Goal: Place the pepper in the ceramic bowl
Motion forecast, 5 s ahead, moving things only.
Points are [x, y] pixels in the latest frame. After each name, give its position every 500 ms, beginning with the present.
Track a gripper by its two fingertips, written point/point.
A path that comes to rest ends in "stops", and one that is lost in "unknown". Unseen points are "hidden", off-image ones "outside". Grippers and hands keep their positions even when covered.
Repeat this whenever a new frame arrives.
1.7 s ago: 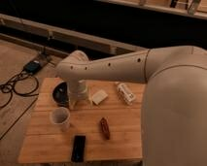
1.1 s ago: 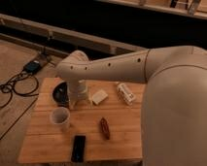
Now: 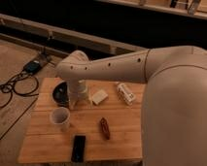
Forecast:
robot's right gripper: [72, 109]/[92, 107] [72, 109]/[92, 107] [73, 109]/[93, 108] [72, 109]/[92, 109] [72, 109]/[92, 109] [72, 109]/[92, 109] [72, 109]/[92, 109] [72, 110]/[92, 108] [71, 112]/[92, 107] [72, 108]/[91, 101] [72, 111]/[92, 104]

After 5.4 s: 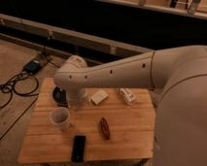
robot's right gripper: [71, 113]/[91, 106] [73, 115]/[93, 108] [80, 123]/[102, 120] [80, 123]/[102, 121] [80, 123]/[102, 122] [80, 122]/[102, 121] [83, 115]/[105, 115] [88, 115]/[108, 115] [90, 121]/[110, 120] [90, 127]/[109, 123] [92, 131]/[110, 127]

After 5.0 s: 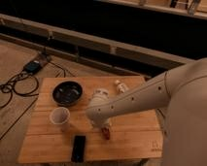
dark red pepper: [105, 129] [105, 129] [105, 129] [104, 129] [104, 123] [98, 113] [87, 106] [77, 101] [70, 96] hidden hidden
robot's right gripper: [92, 131]/[110, 127] [93, 132]/[111, 129] [95, 131]/[111, 128] [101, 129]/[106, 129] [102, 123]/[104, 123] [97, 114]/[99, 113] [86, 107]/[87, 106] [74, 102]/[76, 101] [68, 98]/[69, 98] [67, 94]/[68, 93] [66, 94]/[68, 93]

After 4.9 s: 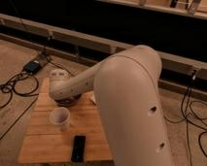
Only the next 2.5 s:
robot's right gripper: [66, 94]/[68, 93] [67, 94]/[68, 93] [71, 94]/[72, 93] [69, 92]/[70, 92] [69, 92]/[70, 92] [64, 95]/[74, 89]

